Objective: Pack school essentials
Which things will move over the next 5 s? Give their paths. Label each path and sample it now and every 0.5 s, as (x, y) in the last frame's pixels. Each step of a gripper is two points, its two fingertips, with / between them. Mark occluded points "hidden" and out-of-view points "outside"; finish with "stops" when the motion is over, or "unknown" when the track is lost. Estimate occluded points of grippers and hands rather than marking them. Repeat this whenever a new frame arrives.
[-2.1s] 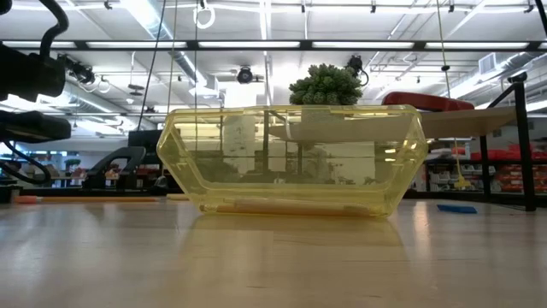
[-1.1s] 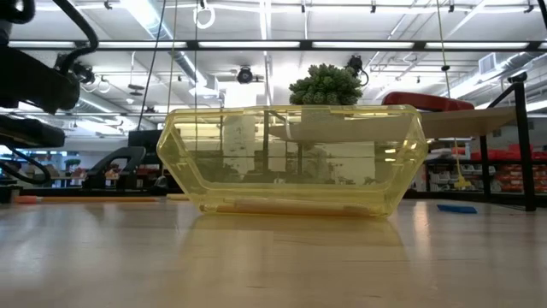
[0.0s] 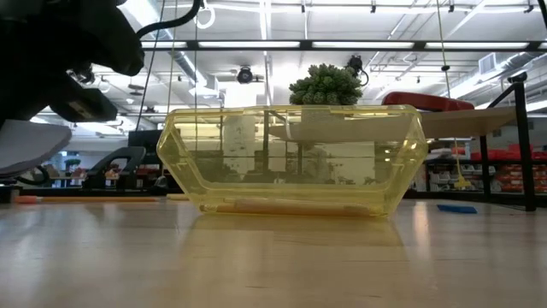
translucent yellow pencil case: (292, 161) (292, 161) (292, 161) (292, 161) (292, 161) (292, 161) (292, 161) (292, 161) (292, 161) (301, 186) (302, 180)
pale sticky note pad: (24, 147) (82, 77) (148, 18) (249, 6) (273, 57) (277, 123) (280, 176) (281, 175) (282, 174) (282, 204) (292, 203)
robot's left gripper: outside outside (154, 27)/(153, 26) (255, 8)/(255, 7) (260, 78)/(261, 77) (248, 138)/(252, 129) (240, 147)/(249, 122) (258, 140)/(258, 132) (266, 173)/(269, 168) (254, 184)/(252, 177) (251, 181)/(250, 175)

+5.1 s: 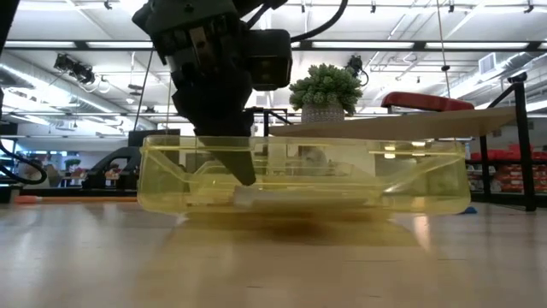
translucent yellow pencil case: (302, 177) (302, 170) (298, 157) (298, 157) (301, 173) (303, 184) (296, 158) (296, 153) stops
pale sticky note pad: (295, 201) (295, 198) (293, 180) (291, 181) (280, 179) (278, 187) (264, 182) (262, 190) stops
robot's left gripper: (250, 181)/(248, 175) (242, 159)/(242, 159) (241, 163)/(241, 163) (261, 162)/(261, 162) (246, 216)/(246, 216) (246, 215)/(246, 215) (233, 186)/(232, 184) (201, 140)/(198, 137) (148, 159)/(147, 157) (115, 183)/(117, 184) (111, 189)/(118, 191)

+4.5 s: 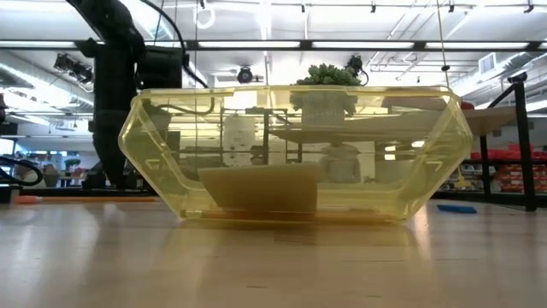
orange pencil with eraser cap: (88, 199) (88, 199) (88, 199) (88, 199) (87, 199) (87, 199) (87, 199) (89, 198) (94, 193) (102, 181) (124, 139)
robot's left gripper: (115, 183)/(117, 184) (111, 189)/(118, 191) (101, 206)/(106, 208) (108, 208)/(109, 209) (109, 209)/(109, 209) (108, 209)/(108, 209) (108, 209)/(108, 209) (119, 202)/(119, 202) (127, 201)/(127, 201) (130, 185)/(130, 185) (139, 152)/(139, 152)

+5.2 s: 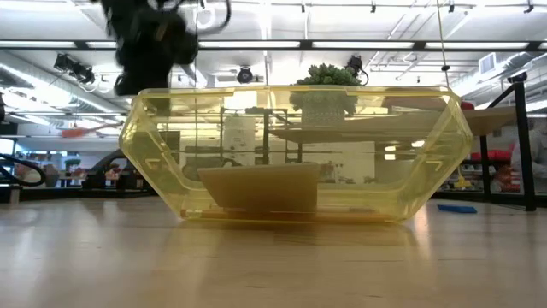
translucent yellow pencil case: (296, 153) (296, 153) (296, 153) (295, 154) (287, 164) (280, 175) stops
pale sticky note pad: (262, 190) (262, 190) (262, 190) (262, 190) (250, 198) (242, 206) stops
orange pencil with eraser cap: (132, 122) (184, 58) (224, 34) (234, 73) (242, 147) (251, 194) (255, 207) stops
robot's left gripper: (167, 117)/(168, 117) (208, 49)/(208, 49) outside (278, 60)/(279, 59) (262, 88)/(263, 78) (255, 105)/(260, 72) (265, 29)/outside outside outside outside outside
robot's right gripper: outside outside outside outside outside outside outside (479, 61)/(512, 71) (437, 129)/(468, 135) (430, 168)/(461, 174) (450, 191)/(480, 194)

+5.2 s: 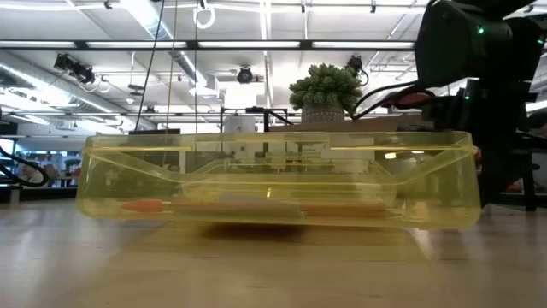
blue eraser: (456, 209) hidden hidden hidden hidden hidden hidden (356, 88) (339, 182) (334, 212) (334, 212)
robot's left gripper: outside outside outside outside outside outside outside outside outside outside (169, 67)/(177, 58)
robot's right gripper: (450, 199)/(481, 202) (435, 200)/(463, 201) (447, 209)/(469, 209) (448, 207)/(462, 207) (445, 196)/(457, 197) (394, 102)/(406, 108) (327, 42)/(335, 53) (344, 58)/(352, 76) (335, 51)/(350, 82) (343, 34)/(359, 70) outside

